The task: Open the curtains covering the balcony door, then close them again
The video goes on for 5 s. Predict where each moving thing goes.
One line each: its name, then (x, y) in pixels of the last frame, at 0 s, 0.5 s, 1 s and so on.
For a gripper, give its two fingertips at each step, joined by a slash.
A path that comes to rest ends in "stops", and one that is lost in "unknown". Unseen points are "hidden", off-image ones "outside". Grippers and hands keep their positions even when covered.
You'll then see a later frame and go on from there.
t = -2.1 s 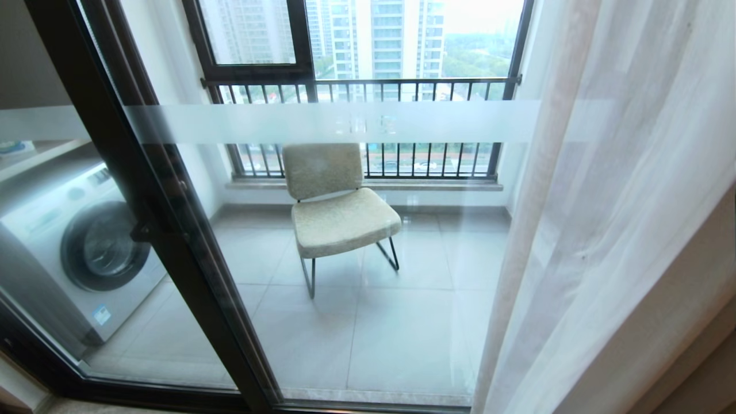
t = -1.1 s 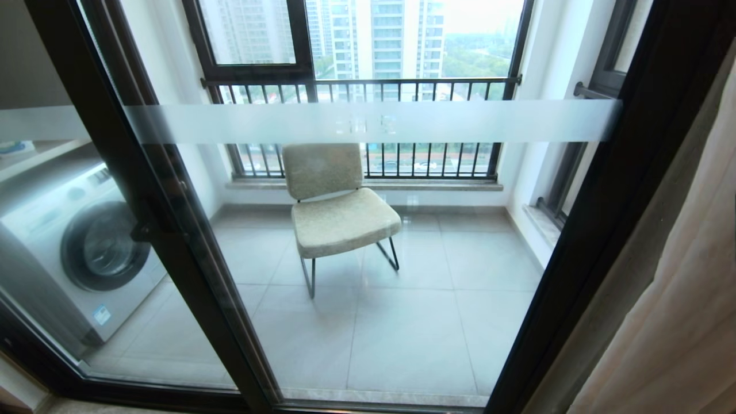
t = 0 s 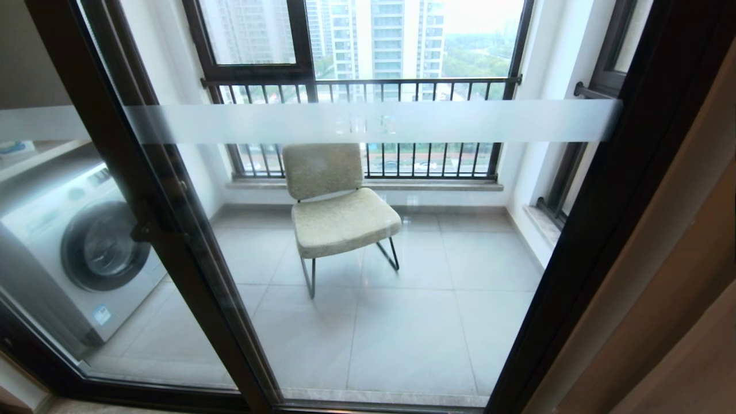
white sheer curtain: (681, 310) (681, 311) (676, 305) (676, 302) (677, 305) (673, 300) (669, 287) (667, 285) stops

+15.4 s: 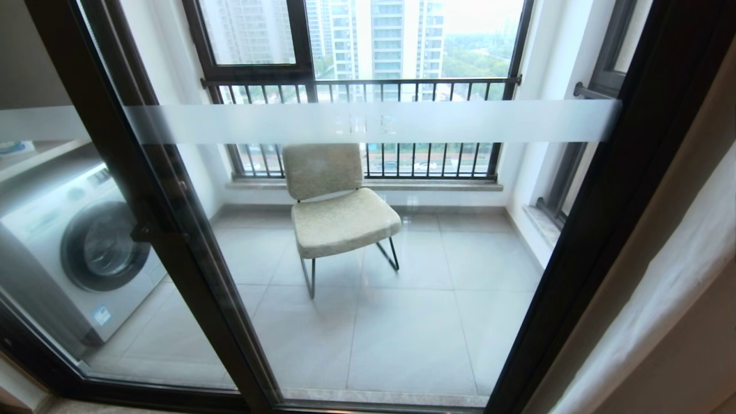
white sheer curtain: (665, 282) (665, 282) (665, 282) (665, 281) (662, 268) (656, 256) (647, 249) (648, 249) stops

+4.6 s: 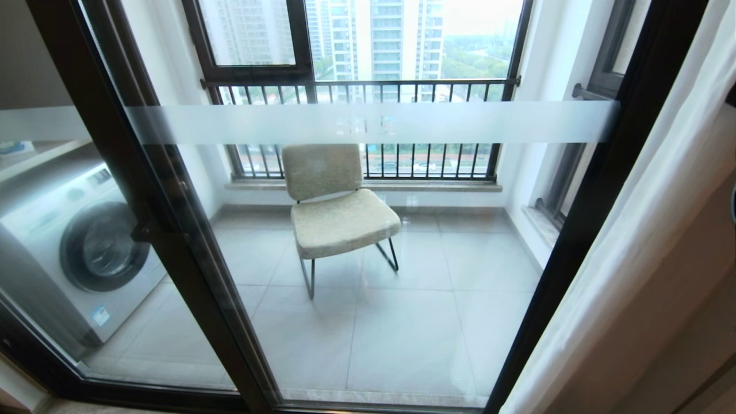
right gripper: (726, 101)/(734, 80) (718, 101)/(731, 73) (714, 98)/(729, 68) (717, 99)/(731, 69) (715, 100)/(730, 69) (712, 100)/(728, 67) (710, 99)/(726, 63) (707, 98)/(724, 59) (699, 95)/(717, 55) (691, 91)/(710, 50) (690, 91)/(710, 49)

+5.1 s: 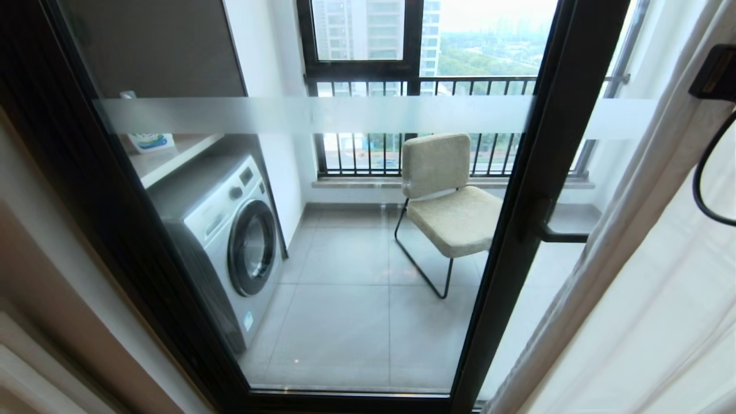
white sheer curtain: (649, 258) (651, 258) (649, 256) (641, 252) (640, 245) (634, 236) (612, 224) (601, 223) (591, 221) (606, 235) (634, 242)
right gripper: (690, 91)/(710, 49) (693, 91)/(713, 49) (691, 91)/(711, 50) (686, 91)/(706, 50) (670, 89)/(689, 46) (644, 85)/(661, 40) (584, 81)/(595, 32) (566, 83)/(576, 35) (549, 85)/(556, 39) (605, 65)/(616, 27) (680, 54)/(692, 19)

